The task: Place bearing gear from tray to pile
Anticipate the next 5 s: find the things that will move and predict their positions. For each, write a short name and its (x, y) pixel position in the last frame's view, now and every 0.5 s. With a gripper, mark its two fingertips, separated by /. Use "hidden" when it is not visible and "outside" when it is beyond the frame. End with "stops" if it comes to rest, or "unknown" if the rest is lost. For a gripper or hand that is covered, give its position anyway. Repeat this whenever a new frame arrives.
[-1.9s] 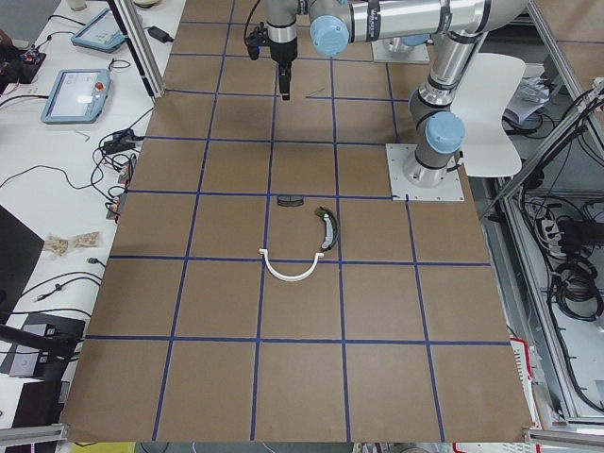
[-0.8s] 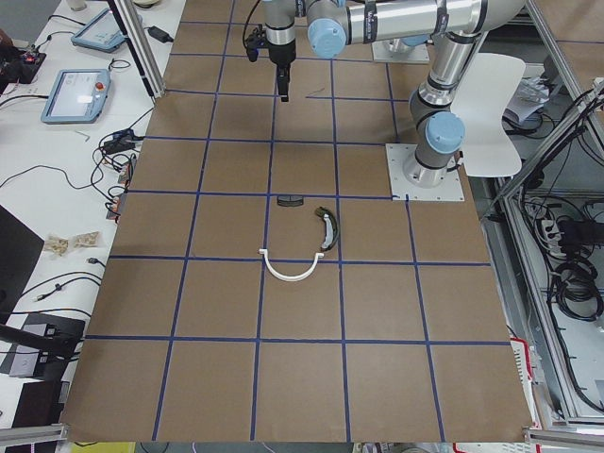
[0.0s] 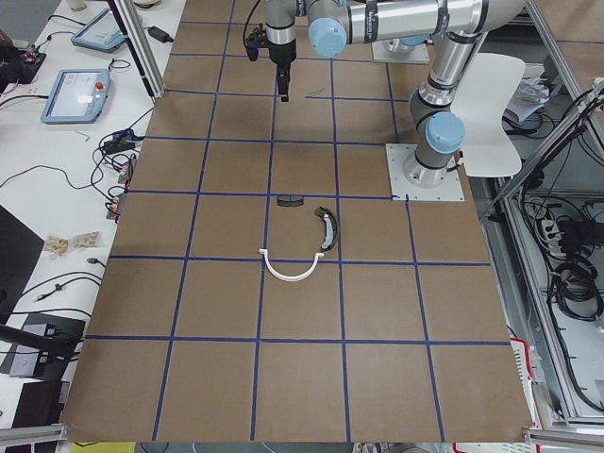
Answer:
robot's left gripper: (285, 102)/(287, 83) (285, 102)/(287, 83) (286, 103)/(287, 84) (287, 102)/(288, 83) (287, 103)/(288, 84) (283, 104)/(285, 85) (283, 105)/(284, 86) (281, 106)/(283, 87) (280, 109)/(282, 91) stops

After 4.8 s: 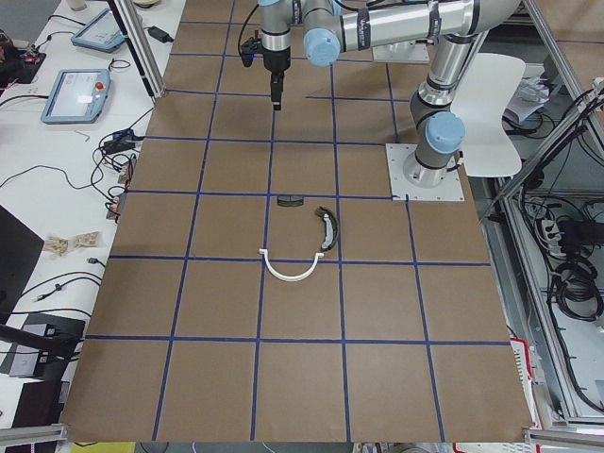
small black bearing gear: hidden hidden hidden hidden hidden hidden hidden hidden (301, 82) (302, 96) (303, 101)
robot's left gripper: (278, 111)/(280, 94) (276, 112)/(278, 95) (275, 112)/(277, 96) (275, 112)/(277, 95) (276, 113)/(277, 96) (276, 113)/(278, 96) (276, 114)/(278, 97) (277, 109)/(279, 92) (278, 100)/(280, 80) (283, 104)/(285, 85) (286, 107)/(289, 88)
robot's right gripper: outside outside outside outside outside outside (283, 7)/(284, 4) (293, 43)/(295, 40) (302, 85)/(303, 82) (301, 99)/(302, 95) (283, 78)/(283, 66)

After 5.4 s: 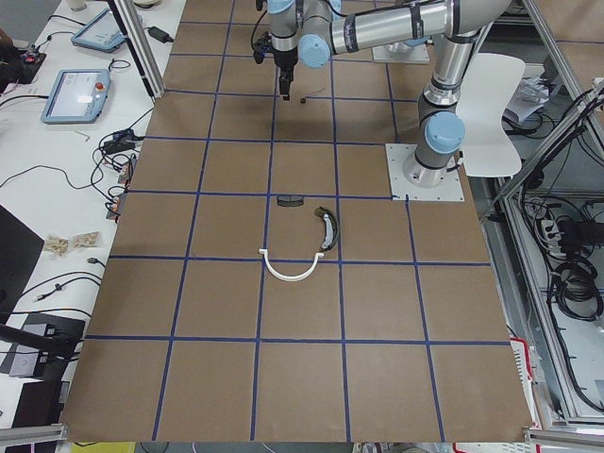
small black bearing gear: (303, 101) (303, 101) (303, 101) (303, 101) (303, 101) (300, 100) (295, 98) (283, 100) (260, 128) (268, 177) (278, 204)
robot's left gripper: (287, 100)/(291, 83) (290, 96)/(295, 80) (296, 100)/(300, 86) (298, 106)/(303, 93) (302, 108)/(305, 100) (303, 106)/(305, 100) (301, 104)/(303, 100) (283, 99)/(284, 95) (261, 129)/(262, 124) (266, 181)/(267, 176) (279, 212)/(280, 206)
robot's right gripper: (275, 47)/(275, 36) (280, 5)/outside outside outside outside outside outside outside outside outside outside

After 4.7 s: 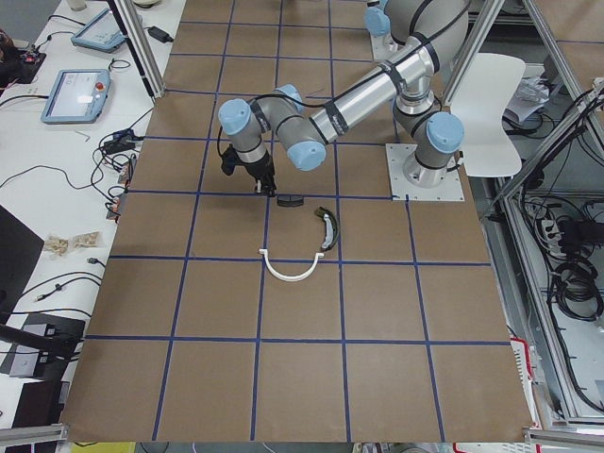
small black bearing gear: (271, 193) (281, 210) (288, 219) (292, 223) stops
small black bearing gear: hidden hidden hidden (273, 11) (275, 37) hidden hidden hidden (292, 107) stops
robot's left gripper: (272, 196)/(273, 190) (281, 217)/(283, 211) (290, 223)/(292, 217) (293, 226)/(294, 219) (287, 231)/(292, 210) (271, 218)/(277, 196) (265, 176)/(269, 156) (268, 144)/(272, 125) (274, 120)/(277, 103) (282, 105)/(284, 88) (288, 109)/(291, 93)
robot's right gripper: outside outside outside (274, 14)/(274, 11) (279, 47)/(280, 44) (290, 85)/(291, 82) (293, 106)/(294, 103) (279, 94)/(282, 84) (275, 36)/(277, 25) outside outside

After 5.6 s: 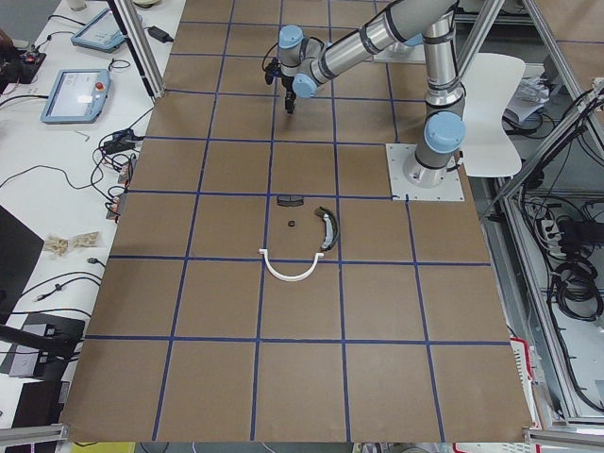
small black bearing gear: (292, 107) (292, 107) (291, 107) (285, 111) (279, 115) (274, 140) (271, 179) (283, 217) (289, 225) (294, 227) (294, 228)
robot's left gripper: (291, 114)/(294, 99) (289, 114)/(291, 102) (290, 112)/(292, 107) (290, 110)/(291, 105) (281, 111)/(282, 107) (267, 144)/(268, 139) (269, 185)/(270, 179) (283, 224)/(284, 218) (291, 230)/(292, 224) stops

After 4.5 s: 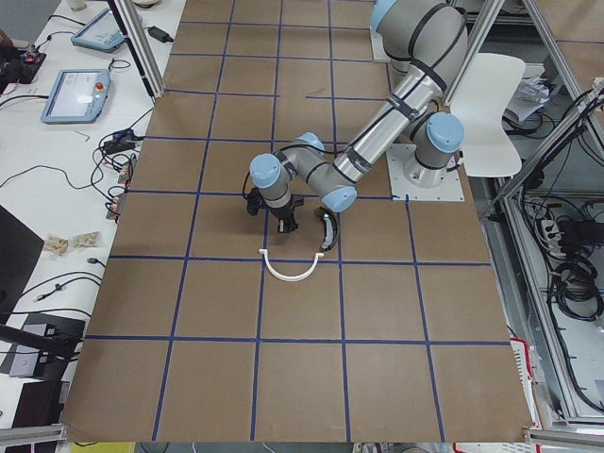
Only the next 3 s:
robot's left gripper: (292, 230)/(293, 224) (291, 230)/(292, 225) (289, 235)/(292, 217) (276, 216)/(282, 193) (269, 159)/(274, 139) (279, 109)/(284, 91) (295, 90)/(298, 71)

